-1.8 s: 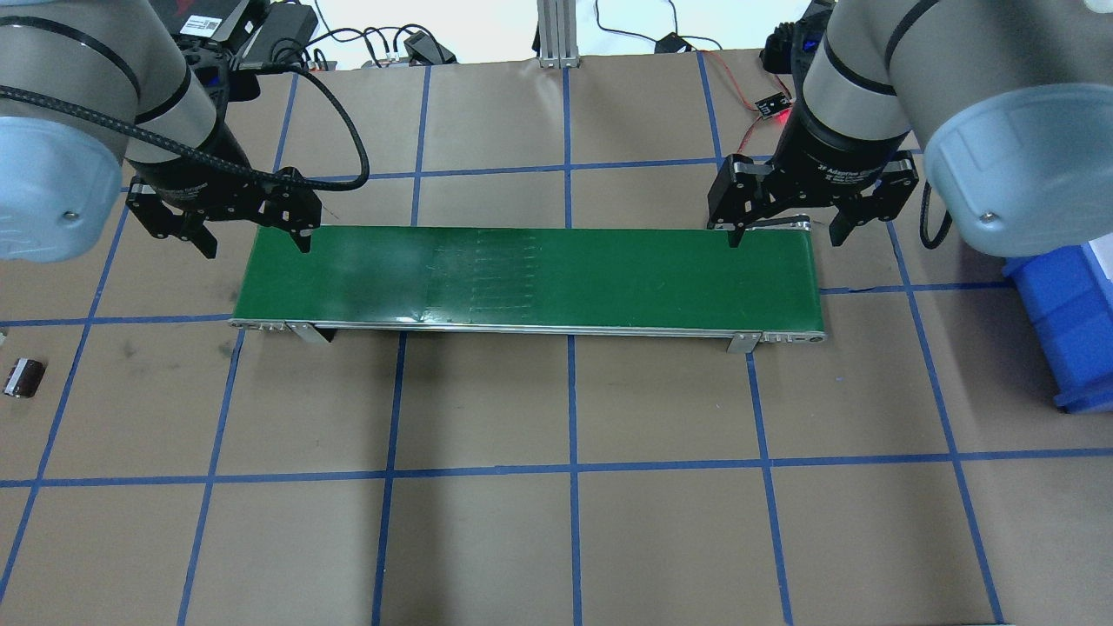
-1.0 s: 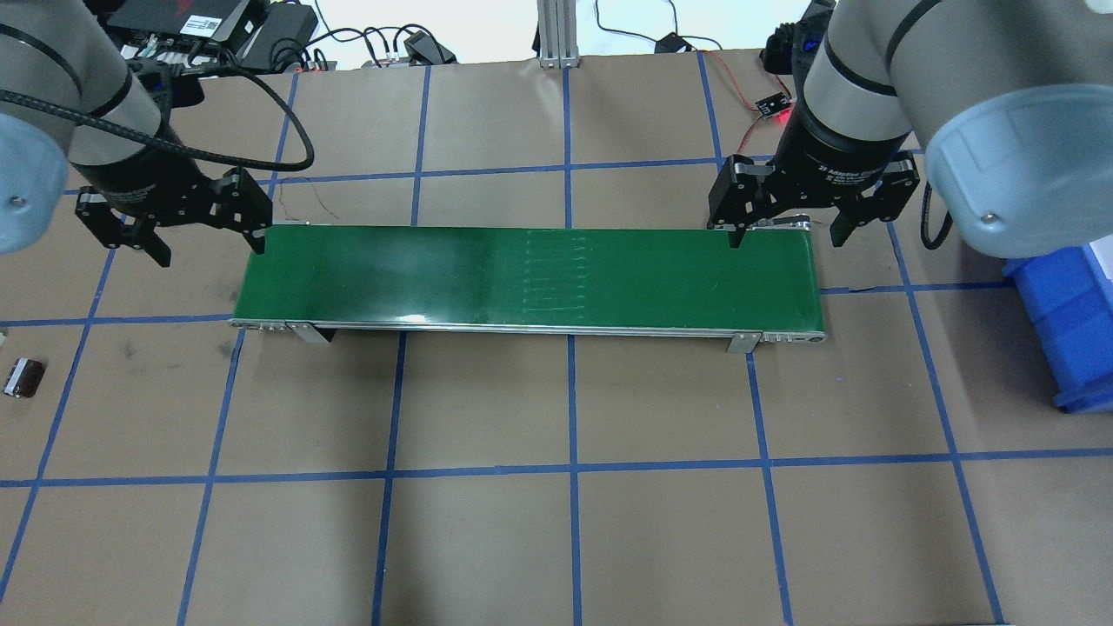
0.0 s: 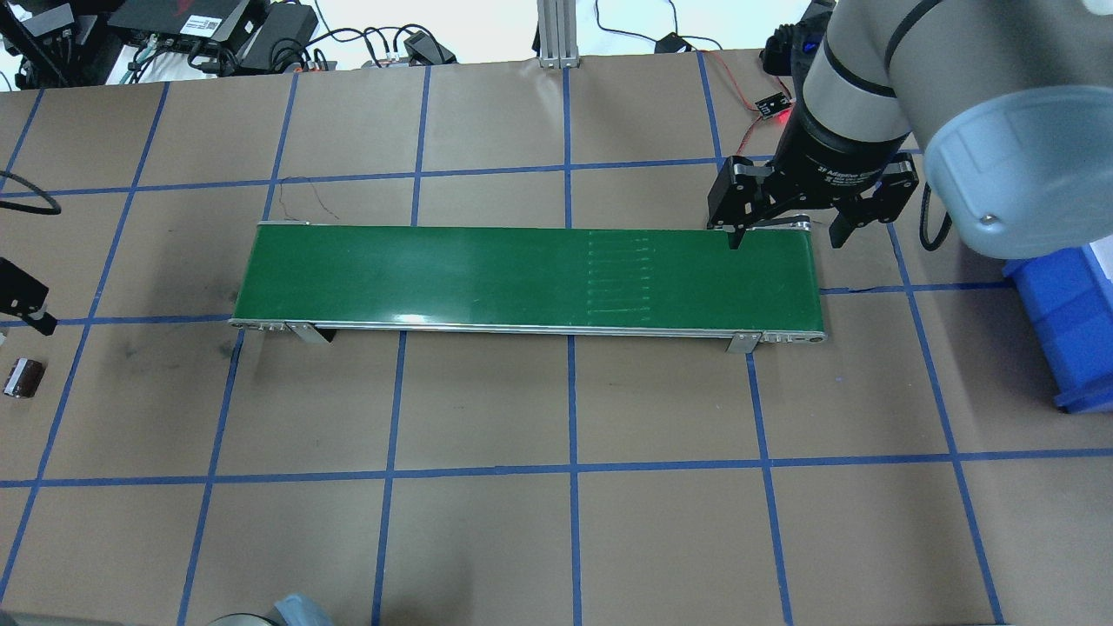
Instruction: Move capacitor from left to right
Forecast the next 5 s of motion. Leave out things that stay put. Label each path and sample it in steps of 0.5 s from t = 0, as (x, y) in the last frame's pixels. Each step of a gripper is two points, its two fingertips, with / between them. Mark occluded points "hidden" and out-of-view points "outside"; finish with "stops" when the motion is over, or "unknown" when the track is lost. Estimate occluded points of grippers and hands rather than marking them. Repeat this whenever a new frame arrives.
dark cylindrical capacitor: (24, 377) (24, 377) (24, 377) (24, 377) (24, 377) (35, 359) (69, 302) (122, 260) (213, 248) (265, 257) (289, 261)
robot's left gripper: outside/(52, 327) outside/(37, 365) outside/(27, 376) outside/(39, 374) outside/(51, 379) (19, 376)/(38, 379) (29, 323)/(49, 327) (129, 237)/(151, 240) (220, 229)/(242, 230) (257, 256)/(277, 255) (262, 266)/(284, 263)

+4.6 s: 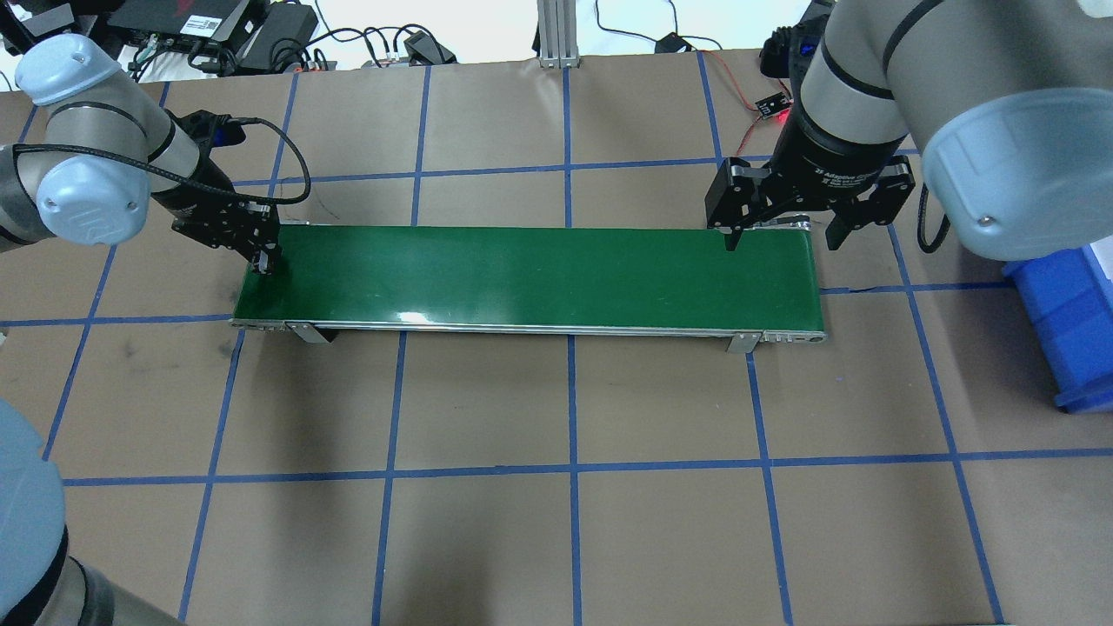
dark cylindrical capacitor: (268, 259) (292, 262) (315, 264) (342, 266) (374, 266) (404, 268) (436, 268) (469, 268) (501, 268) (532, 268) (564, 268)
robot's left gripper: (258, 258)/(278, 256) (262, 265)/(286, 263) (264, 246)/(326, 241) (216, 253)/(288, 252) (198, 257)/(275, 257) (171, 255)/(252, 257) (153, 257)/(238, 261) stops
robot's right gripper: (732, 242)/(825, 242) (732, 242)/(825, 242) (726, 244)/(816, 244) (702, 229)/(777, 229) (686, 219)/(756, 220) (687, 251)/(756, 251) (685, 273)/(752, 269) (681, 276)/(747, 272) (681, 275)/(747, 271) (678, 263)/(744, 260) (672, 258)/(736, 255)

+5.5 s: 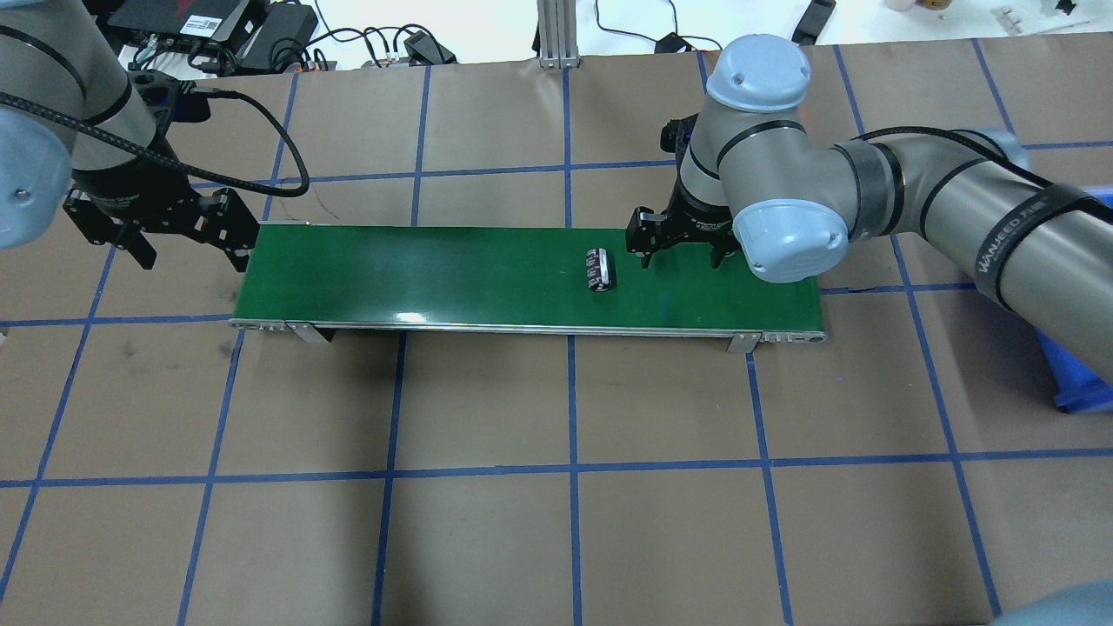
dark cylindrical capacitor: (598, 270) (632, 270) (667, 270) (688, 269) (743, 219) hidden hidden hidden hidden hidden hidden
robot's left gripper: (156, 263)/(241, 266) (160, 262)/(244, 265) (173, 258)/(256, 260) (176, 251)/(257, 253) (176, 245)/(257, 246) (171, 245)/(254, 246) (169, 246)/(252, 247) (174, 247)/(255, 248) (175, 249)/(257, 249) stops
robot's right gripper: (647, 261)/(711, 261) (636, 260)/(700, 263) (639, 263)/(696, 265) (670, 272)/(695, 272) (733, 214)/(759, 211) (918, 161)/(947, 156) (1111, 217)/outside outside (1104, 274)/outside outside (1021, 161)/(1107, 141)

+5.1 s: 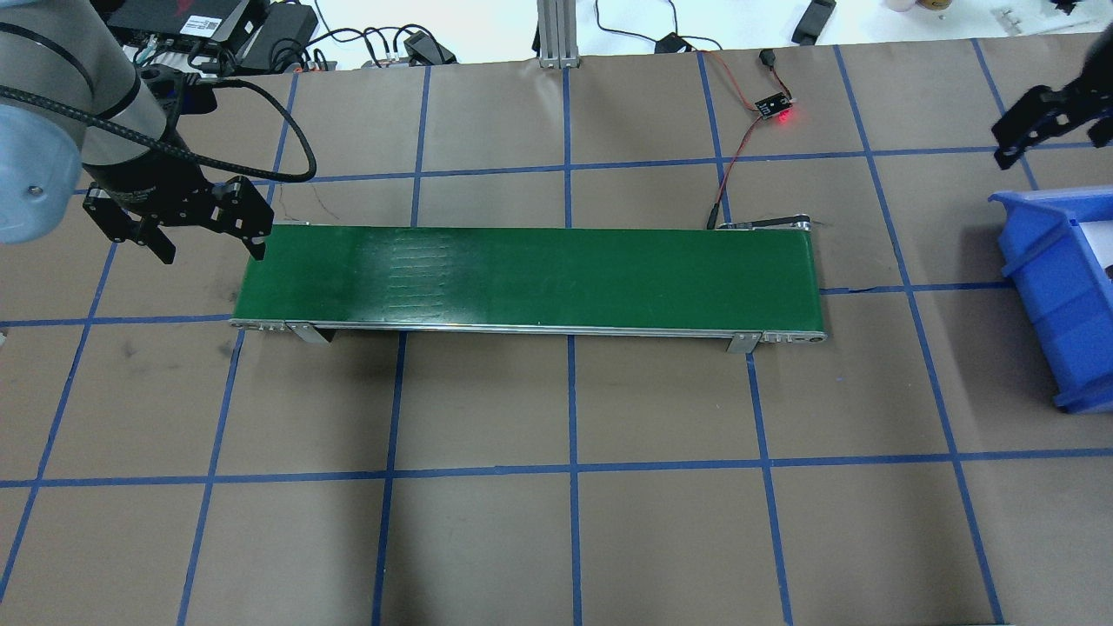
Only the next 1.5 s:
robot's left gripper: (176, 257)/(259, 254) (199, 252)/(281, 247) (207, 251)/(291, 249) (207, 257)/(294, 255)
robot's right gripper: (1004, 158)/(1091, 138) (851, 187)/(943, 171) (819, 220)/(918, 206) (790, 226)/(888, 209)

